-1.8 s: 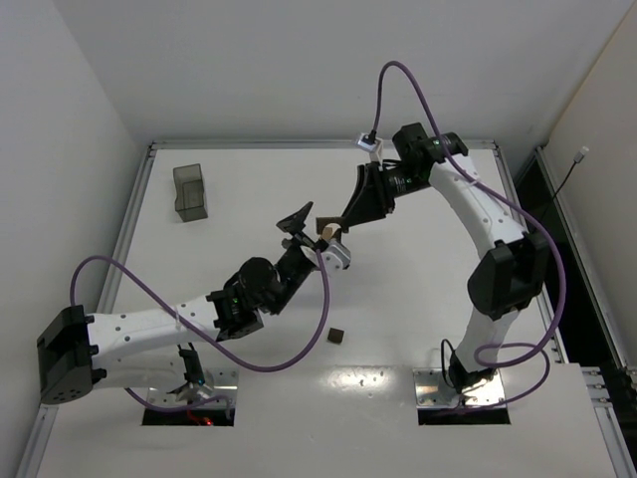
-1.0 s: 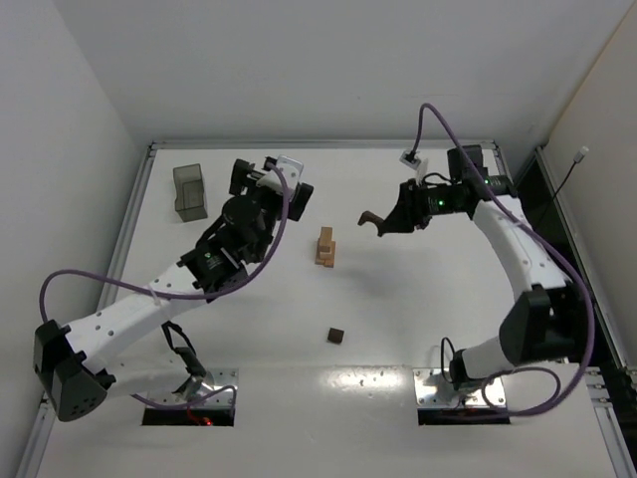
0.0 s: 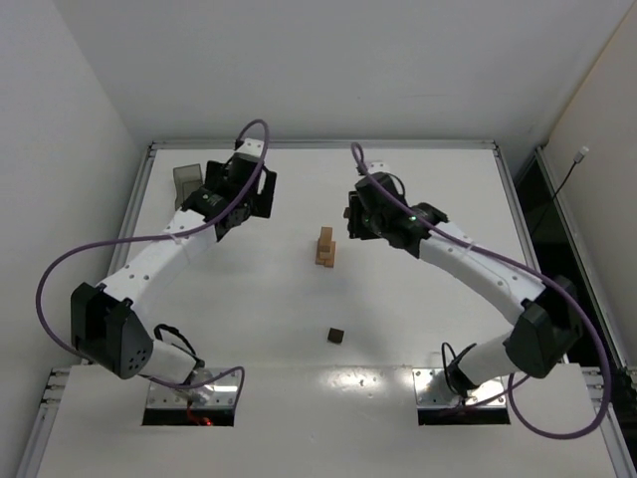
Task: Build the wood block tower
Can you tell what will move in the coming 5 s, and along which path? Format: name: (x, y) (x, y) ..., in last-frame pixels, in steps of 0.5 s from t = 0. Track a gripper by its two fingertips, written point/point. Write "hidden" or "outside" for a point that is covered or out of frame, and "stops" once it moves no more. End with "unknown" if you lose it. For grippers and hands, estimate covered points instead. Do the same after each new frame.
robot's left gripper: (222, 196)/(259, 202) (193, 201)/(230, 198) (194, 204)/(230, 200) (194, 205)/(230, 200) (198, 210)/(233, 205) (200, 211)/(234, 206) (200, 211)/(235, 206) (202, 211)/(236, 206) stops
robot's right gripper: (350, 227)/(357, 226) (328, 223)/(336, 222) (323, 225)/(331, 225) (320, 237)/(328, 236) (320, 236)/(328, 236) (319, 235)/(327, 235) (319, 236)/(327, 236) (320, 238)/(328, 238) (319, 239)/(327, 239) (319, 240)/(326, 240) (313, 244)/(337, 242)

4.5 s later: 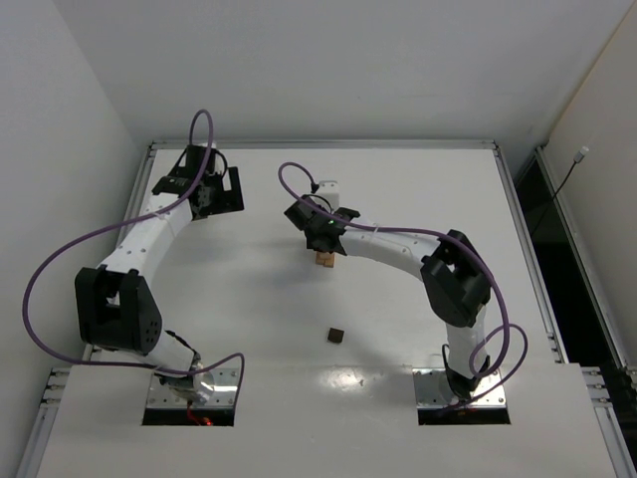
robot's left gripper: (204, 212)/(238, 207) (206, 213)/(240, 208) (210, 227)/(244, 223) (254, 229)/(274, 231) (285, 229)/(305, 233) (290, 226)/(312, 230) (292, 225)/(317, 230) (292, 225)/(318, 229) (292, 225)/(318, 230) (290, 233)/(306, 236) (296, 236)/(317, 241)
robot's right gripper: (319, 240)/(326, 240) (313, 244)/(338, 243) (330, 245)/(354, 235) (399, 233)/(423, 226) (424, 233)/(449, 230) (423, 235)/(447, 233) (422, 235)/(446, 233) (421, 236)/(444, 234) stops

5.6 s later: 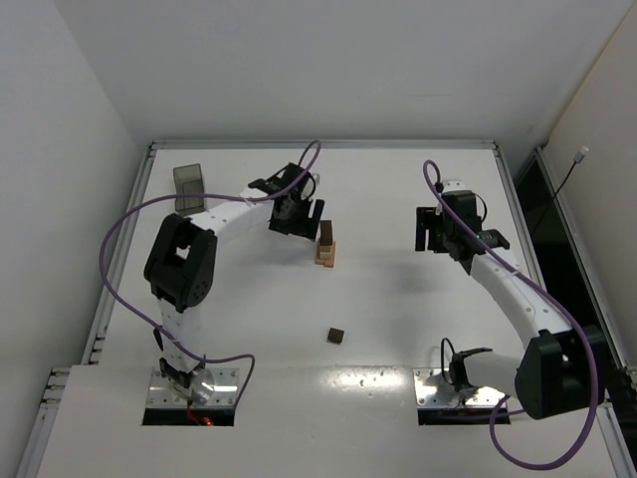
robot's left gripper: (293, 234)/(314, 239) (255, 226)/(288, 230) (203, 218)/(236, 211) (208, 218)/(241, 212) (213, 221)/(245, 215) (217, 219)/(248, 213) (218, 218)/(248, 212) (209, 218)/(239, 209) (209, 220)/(238, 211) (209, 221)/(238, 212) (214, 230)/(242, 221)
robot's right gripper: (419, 240)/(442, 239) (368, 279)/(384, 262) (347, 351)/(342, 327) (338, 357)/(327, 331) (363, 340)/(339, 323) (356, 336)/(328, 327) (349, 336)/(322, 330) (348, 337)/(323, 332) (347, 340)/(325, 337) (341, 340)/(330, 338) (331, 334)/(321, 331)

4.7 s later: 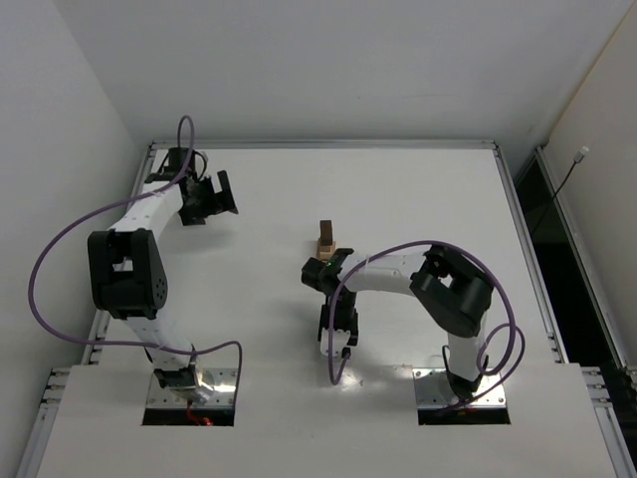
small dark wooden cube: hidden (311, 256) (318, 238) (314, 210) (295, 205) (293, 216) (292, 225) (290, 225) (289, 225) (297, 231) (311, 237)
robot's left gripper: (209, 221)/(237, 211) (221, 238)/(248, 232) (231, 209)/(260, 232) (260, 254)/(269, 278) (283, 244)/(293, 262) (284, 227)/(296, 242) (280, 221)/(294, 235) (285, 224)/(298, 237) (290, 226)/(296, 233) (294, 222)/(300, 229) (306, 236)/(311, 244)
robot's right gripper: (340, 339)/(330, 338) (314, 314)/(306, 308) (326, 241)/(323, 237) (320, 201)/(318, 200) (295, 213)/(291, 211) (295, 229)/(291, 226) (297, 232)/(292, 229) (295, 230)/(291, 226) (293, 232)/(288, 228) (298, 229)/(292, 224) (346, 205)/(344, 187)

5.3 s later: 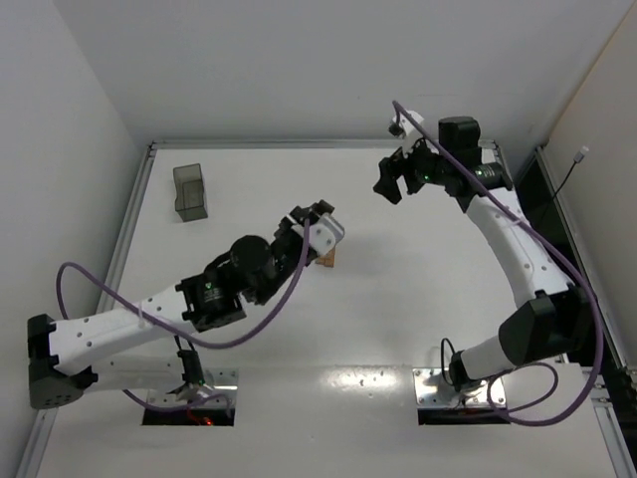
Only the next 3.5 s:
small dark wooden cube: (324, 208) (323, 204) (320, 206) (321, 220) (325, 228) stops
robot's left gripper: (323, 208)/(330, 216) (333, 201)/(341, 204) (319, 205)/(327, 206) (317, 225)/(325, 225) (321, 230)/(329, 231) (324, 228)/(332, 229) (322, 229)/(336, 230) (311, 219)/(343, 222)
robot's right gripper: (376, 188)/(394, 168) (419, 206)/(450, 186) (422, 214)/(452, 196) (417, 216)/(446, 199) stops

